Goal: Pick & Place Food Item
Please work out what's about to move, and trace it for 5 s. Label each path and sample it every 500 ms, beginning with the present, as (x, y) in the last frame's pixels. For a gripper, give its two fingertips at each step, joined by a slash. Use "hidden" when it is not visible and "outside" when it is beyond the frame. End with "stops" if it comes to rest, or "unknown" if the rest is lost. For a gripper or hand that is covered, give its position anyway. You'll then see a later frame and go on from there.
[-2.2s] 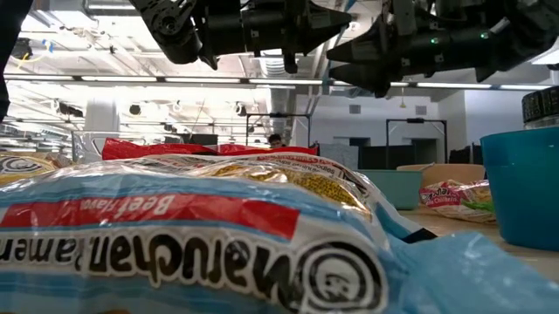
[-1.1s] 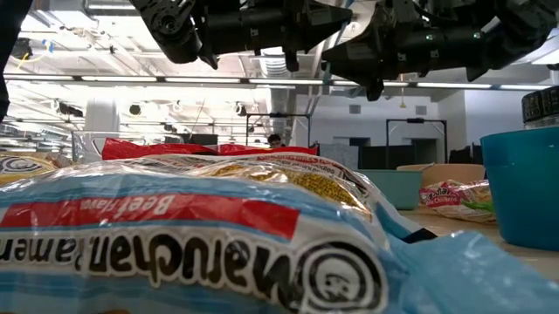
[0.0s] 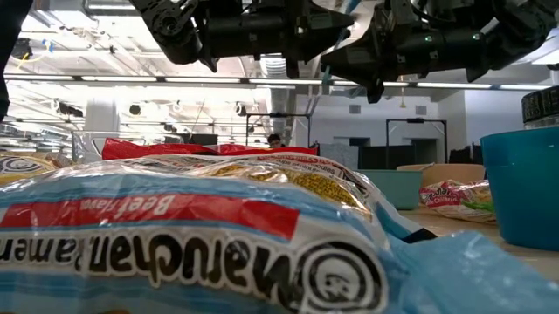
blue toothbrush: (337, 45) (353, 60) (369, 75) (376, 99) (378, 128) (380, 153) (386, 161) (386, 161) (386, 161) (388, 160) (388, 166)
robot's left gripper: (351, 30)/(354, 19) (328, 34)/(333, 17) (314, 56)/(317, 41) (312, 59)/(316, 44) stops
robot's right gripper: (322, 63)/(322, 67) (337, 75)/(337, 78) (366, 101)/(367, 103) (389, 128)/(390, 129) (403, 160)/(404, 160) (412, 164)/(412, 163) stops

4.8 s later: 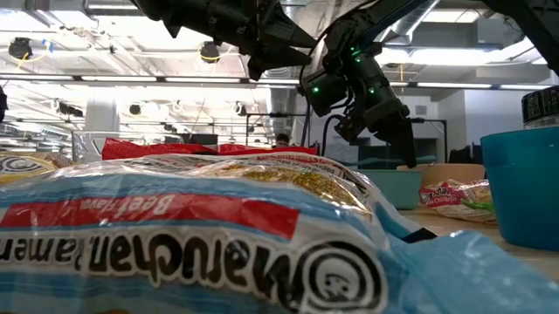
blue toothbrush: (387, 160) (390, 174) hidden hidden hidden hidden hidden hidden hidden hidden hidden
robot's left gripper: (312, 60)/(316, 45) (312, 60)/(316, 45) (313, 59)/(316, 43) (313, 59)/(316, 43) (313, 59)/(316, 43) (309, 67)/(312, 52) (294, 82)/(294, 66) (224, 134)/(224, 128) (145, 154)/(140, 152) (133, 111)/(132, 99) (107, 113)/(105, 101)
robot's right gripper: (413, 167)/(414, 167) (413, 167)/(414, 167) (418, 165)/(418, 164) (424, 160)/(424, 160) (390, 129)/(391, 130) (361, 90)/(363, 93) (369, 102)/(371, 106) (359, 94)/(360, 99) stops

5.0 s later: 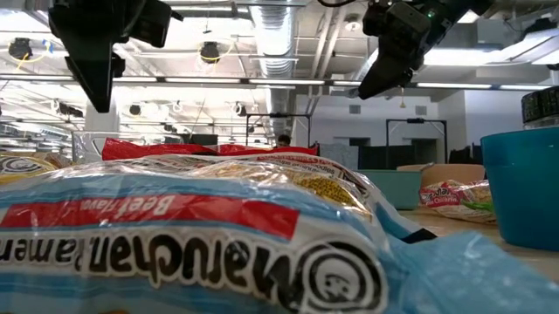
yellow ramen packet: (24, 174) (23, 175) (22, 175) (19, 174) (18, 174) (17, 174) (17, 174) (21, 174) (108, 127) (184, 79) (200, 78)
robot's left gripper: (107, 113)/(105, 101) (70, 164)/(65, 150) (72, 180)/(67, 163) (81, 176)/(77, 158) (77, 191)/(73, 173) (75, 189)/(73, 182) (74, 185)/(74, 185) (82, 175)/(82, 175) (147, 73)/(147, 73) (201, 6)/(201, 6) (214, 34)/(214, 34)

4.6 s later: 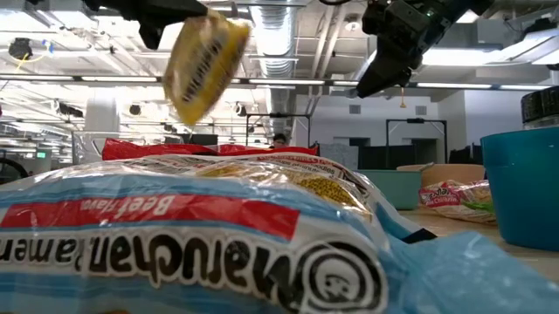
yellow ramen packet: (204, 66) (199, 83) (193, 99) (183, 114) (167, 126) (173, 148) (174, 154) stops
robot's left gripper: (209, 14)/(209, 14) (213, 42)/(213, 42) (200, 61)/(200, 61) (187, 81)/(187, 81) (180, 94)/(180, 94) (181, 121)/(181, 121) (177, 118)/(177, 118) (177, 117)/(177, 117) (180, 116)/(180, 116) (178, 125)/(178, 125) (179, 119)/(179, 120)

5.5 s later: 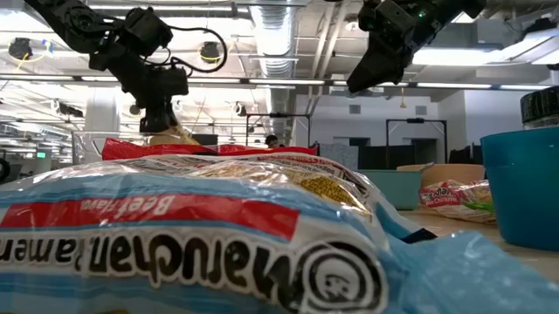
robot's left gripper: (175, 122)/(175, 123) (174, 124)/(174, 126) (172, 120)/(173, 128) (185, 123)/(189, 126) (206, 121)/(209, 120) (217, 78)/(218, 76) (210, 18)/(209, 18) (187, 8)/(187, 8) (175, 76)/(175, 76) (116, 126)/(116, 126) (75, 139)/(75, 139)

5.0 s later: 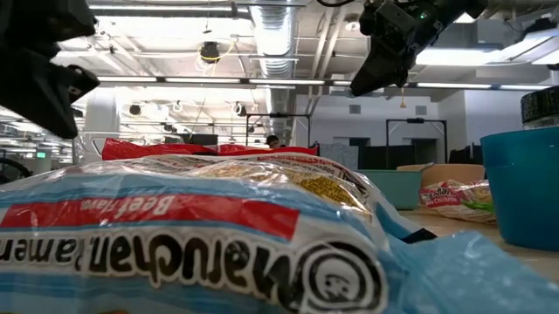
robot's left gripper: (75, 139)/(75, 139) (53, 182)/(53, 182) (59, 164)/(56, 163) (57, 172)/(41, 170) (70, 172)/(54, 168) (86, 99)/(75, 78) outside (62, 80)/(62, 80) (57, 154)/(57, 154) (55, 162)/(46, 165) (58, 163)/(39, 170)

